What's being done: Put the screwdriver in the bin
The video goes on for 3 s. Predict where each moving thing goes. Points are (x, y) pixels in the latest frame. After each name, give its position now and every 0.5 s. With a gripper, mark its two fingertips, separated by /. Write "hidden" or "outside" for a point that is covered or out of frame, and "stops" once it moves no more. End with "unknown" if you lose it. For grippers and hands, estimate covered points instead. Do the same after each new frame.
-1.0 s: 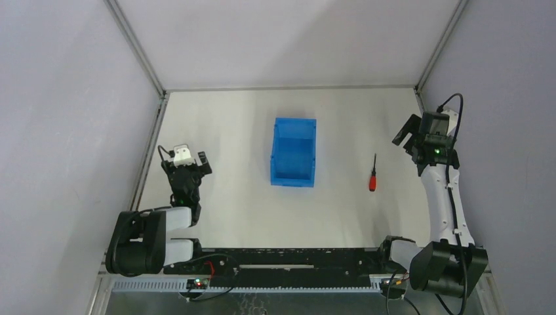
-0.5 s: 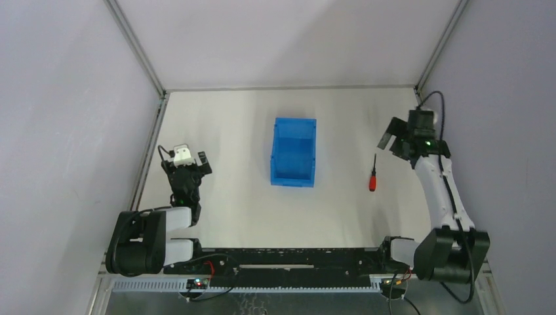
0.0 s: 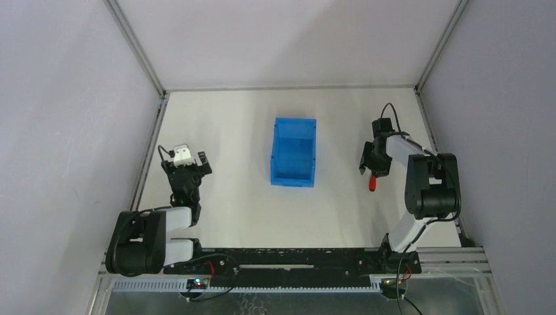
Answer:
red-handled screwdriver: (374, 174) (352, 161) (308, 137) (293, 150) (294, 160) stops
right gripper: (361, 172)/(381, 175) (350, 160)/(355, 162) (307, 139)/(312, 140) (289, 146)/(297, 145) (287, 147)/(303, 145) (333, 134)/(349, 135) (366, 133)/(382, 136)

